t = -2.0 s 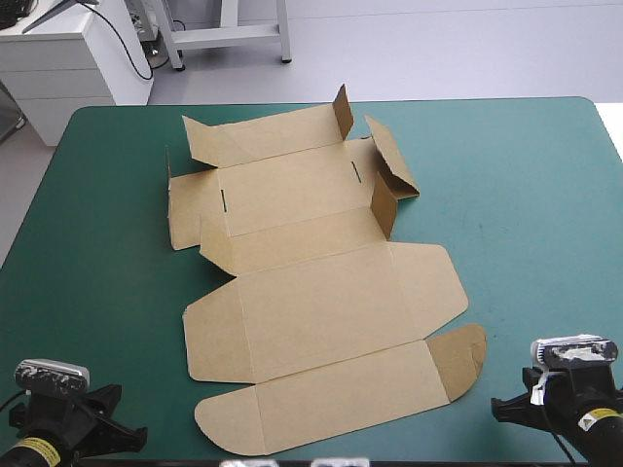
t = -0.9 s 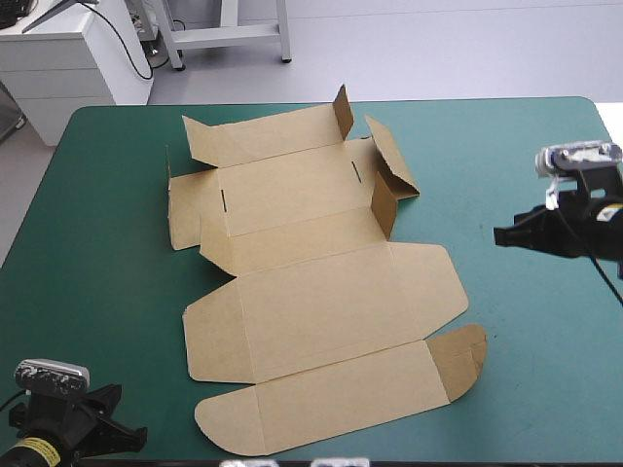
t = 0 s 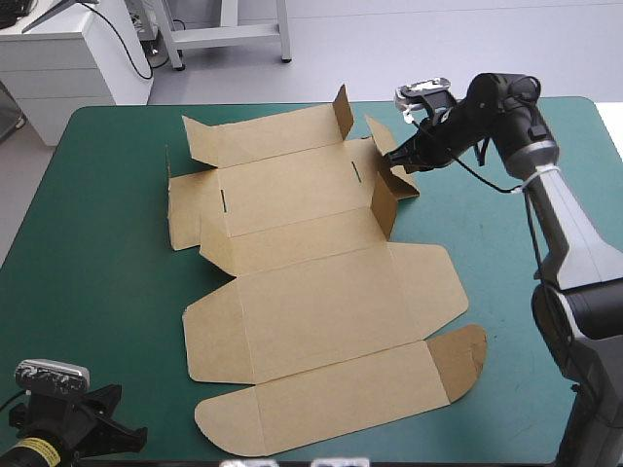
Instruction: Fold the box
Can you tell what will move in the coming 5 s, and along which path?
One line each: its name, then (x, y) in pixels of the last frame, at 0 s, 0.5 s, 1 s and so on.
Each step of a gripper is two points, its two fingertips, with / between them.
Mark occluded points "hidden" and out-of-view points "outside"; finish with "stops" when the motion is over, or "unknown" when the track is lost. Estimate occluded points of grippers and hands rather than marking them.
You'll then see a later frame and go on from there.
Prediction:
brown cardboard box: (317, 277) (317, 277) (318, 277) (326, 278) (334, 279) (314, 296) (295, 319) (293, 329) stops
left gripper: (116, 385)/(121, 388) (116, 385)/(121, 388) (116, 385)/(121, 388) (116, 385)/(121, 388) (116, 385)/(121, 388) (116, 385)/(121, 388) (116, 385)/(121, 388) (116, 385)/(121, 388) (116, 385)/(121, 388) (107, 367)/(112, 370) (108, 320)/(112, 324)
right gripper: (406, 170)/(412, 168) (382, 192)/(401, 186) (373, 209)/(394, 198) (383, 208)/(390, 204) (387, 208)/(392, 205) (354, 212)/(357, 208) (315, 227)/(316, 222) (304, 239)/(305, 228) (338, 203)/(345, 182) (412, 160)/(428, 140) (476, 202)/(490, 187)

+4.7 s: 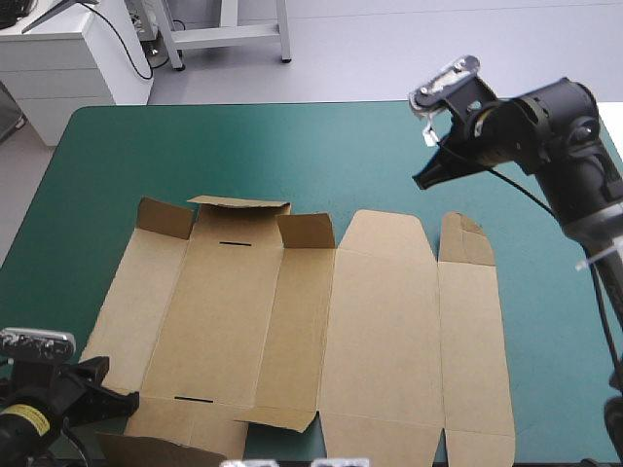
left gripper: (103, 357)/(108, 360) (110, 301)/(114, 304) (116, 247)/(120, 251) (100, 263)/(103, 270) (84, 280)/(86, 289) (102, 316)/(109, 312) (114, 324)/(123, 319) (135, 316)/(144, 310) (142, 319)/(149, 315) (149, 322)/(154, 320) (146, 290)/(150, 292)
right gripper: (443, 148)/(461, 128) (494, 231)/(506, 219) (543, 311)/(549, 306) (537, 311)/(542, 306) (531, 310)/(536, 306) stops

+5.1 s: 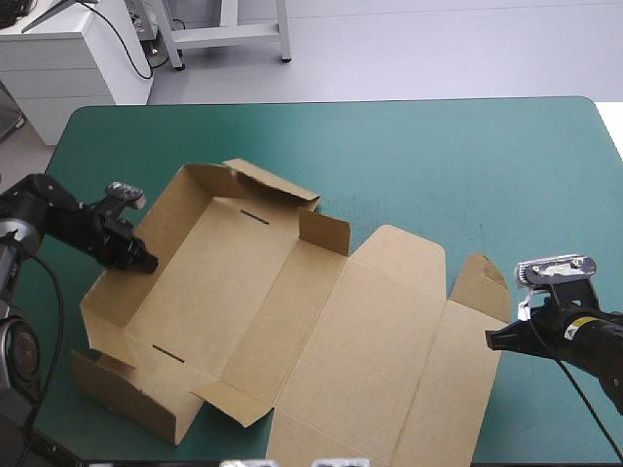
brown cardboard box: (289, 324) (331, 293) (341, 285) (350, 281) (357, 290) (351, 299) stops
left gripper: (153, 262)/(157, 265) (229, 160)/(234, 166) (270, 145)/(274, 151) (307, 136)/(310, 144) (322, 154)/(323, 161) (336, 175)/(336, 181) stops
right gripper: (531, 312)/(535, 308) (531, 314)/(535, 310) (529, 315)/(534, 311) (528, 315)/(533, 311) (526, 313)/(531, 310) (524, 305)/(529, 301) (521, 275)/(525, 271) (510, 210)/(515, 206) (490, 171)/(495, 167) (481, 177)/(486, 174) (484, 182)/(489, 179)

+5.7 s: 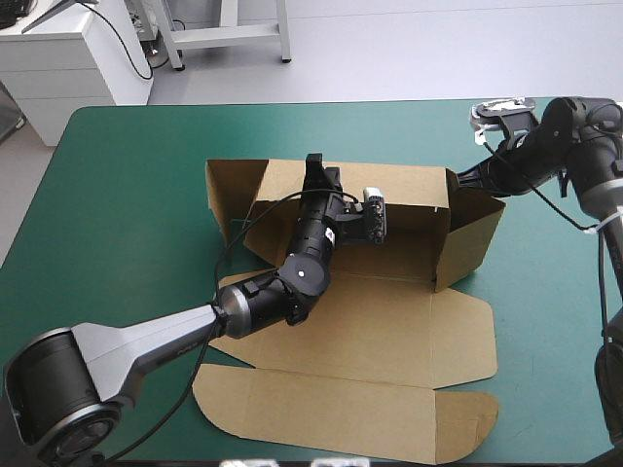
left gripper: (332, 175)/(332, 182) (339, 177)/(339, 184) (341, 177)/(341, 184) (341, 177)/(341, 184) (340, 177)/(340, 184) (336, 176)/(336, 183) (329, 174)/(329, 180) (333, 173)/(333, 188) (339, 173)/(339, 198) (353, 185)/(353, 210) (240, 154)/(279, 181)
right gripper: (488, 188)/(493, 185) (479, 222)/(484, 219) (461, 248)/(465, 244) (445, 258)/(449, 254) (429, 248)/(433, 243) (418, 237)/(422, 232) (408, 224)/(413, 220) (404, 218)/(417, 211) (401, 214)/(424, 204) (394, 203)/(419, 191) (401, 205)/(418, 196)

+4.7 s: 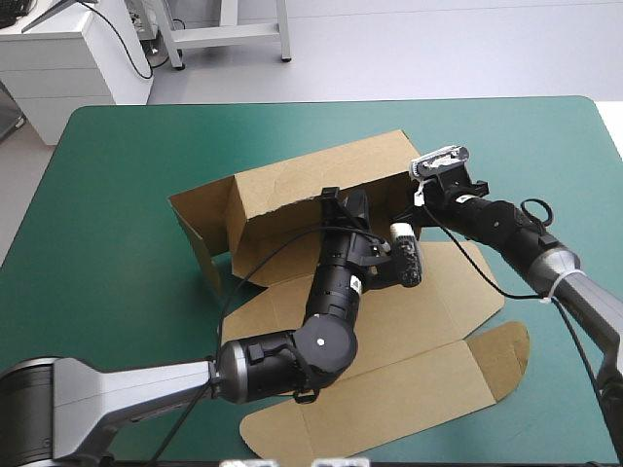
brown cardboard box: (350, 298) (357, 311) (362, 317) (366, 322) (365, 323) (364, 324) (367, 323) (371, 318) (376, 314) (359, 278) (344, 250)
left gripper: (358, 191)/(358, 215) (177, 135)/(237, 163) (114, 143)/(161, 161) (76, 164)/(95, 170) (84, 175)/(97, 180) (92, 186)/(99, 191) (97, 190)/(102, 194) (99, 188)/(104, 192) (101, 187)/(106, 191) (153, 175)/(155, 180) (190, 167)/(191, 171)
right gripper: (391, 199)/(417, 186) (406, 208)/(418, 201) (422, 218)/(431, 213) (438, 228)/(447, 225) (432, 211)/(448, 208) (426, 195)/(449, 191) (423, 195)/(447, 190) (422, 206)/(442, 200) (422, 217)/(437, 211) (433, 186)/(445, 182) (437, 162)/(445, 159)

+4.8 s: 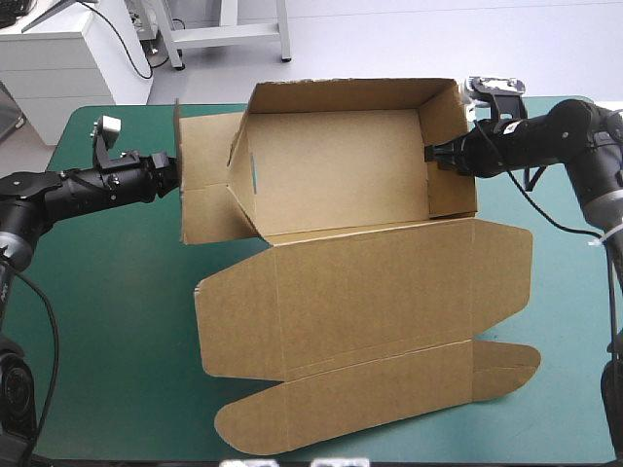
brown cardboard box: (348, 255) (337, 243) (327, 248) (318, 251) (318, 252) (319, 260) (325, 272) (329, 285) (330, 297) (331, 309) (332, 316)
left gripper: (187, 167)/(188, 172) (196, 166)/(197, 171) (202, 176)/(203, 181) (201, 177)/(202, 183) (211, 181)/(212, 188) (226, 189)/(227, 197) (224, 200)/(227, 206) (224, 210)/(228, 215) (228, 217)/(236, 220) (232, 223)/(244, 224) (235, 227)/(248, 227)
right gripper: (441, 165)/(450, 162) (428, 156)/(437, 153) (405, 156)/(413, 153) (391, 157)/(400, 154) (391, 157)/(400, 154) (385, 161)/(394, 157) (382, 168)/(390, 164) (380, 178)/(389, 175) (388, 198)/(398, 195) (397, 218)/(407, 215) (401, 229)/(412, 227)

